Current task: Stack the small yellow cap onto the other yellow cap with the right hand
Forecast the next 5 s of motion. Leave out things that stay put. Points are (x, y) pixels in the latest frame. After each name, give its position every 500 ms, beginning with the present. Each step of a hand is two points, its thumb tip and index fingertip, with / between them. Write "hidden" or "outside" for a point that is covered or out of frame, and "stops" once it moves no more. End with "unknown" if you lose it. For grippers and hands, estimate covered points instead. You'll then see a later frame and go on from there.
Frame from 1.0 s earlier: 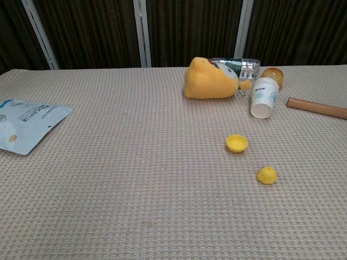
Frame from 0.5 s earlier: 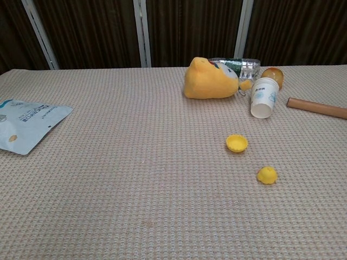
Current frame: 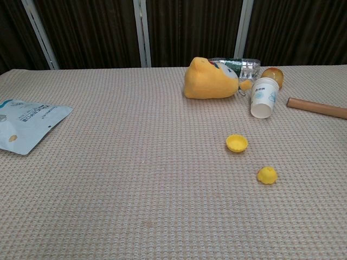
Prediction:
small yellow dome cap: (267, 175) (267, 175) (267, 175) (267, 175) (267, 175) (267, 175) (267, 175) (269, 175) (267, 168) (254, 151) (246, 144)
grey robot hand: outside (340, 169)/(329, 136) (311, 185)/(297, 157) (297, 193)/(282, 167) (291, 184)/(281, 170) (284, 191)/(268, 165) (271, 189)/(256, 164) (271, 185)/(262, 168) (269, 178)/(260, 161) (256, 160)/(248, 145) (248, 152)/(240, 137)

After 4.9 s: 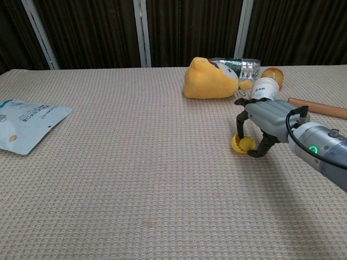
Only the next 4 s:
small yellow dome cap: (247, 144) (244, 141) (239, 139) (233, 142) (235, 139) (234, 141) (234, 143) (233, 140) (233, 140)
yellow bowl-shaped cap: (241, 144) (237, 142) (233, 142) stops
grey robot hand: (248, 152)/(241, 138) (246, 149)/(238, 135) (241, 147)/(233, 133) (234, 149)/(226, 136) (236, 146)/(229, 133) (236, 148)/(227, 134) (239, 151)/(224, 128) (268, 140)/(245, 102) (346, 116)/(331, 77)

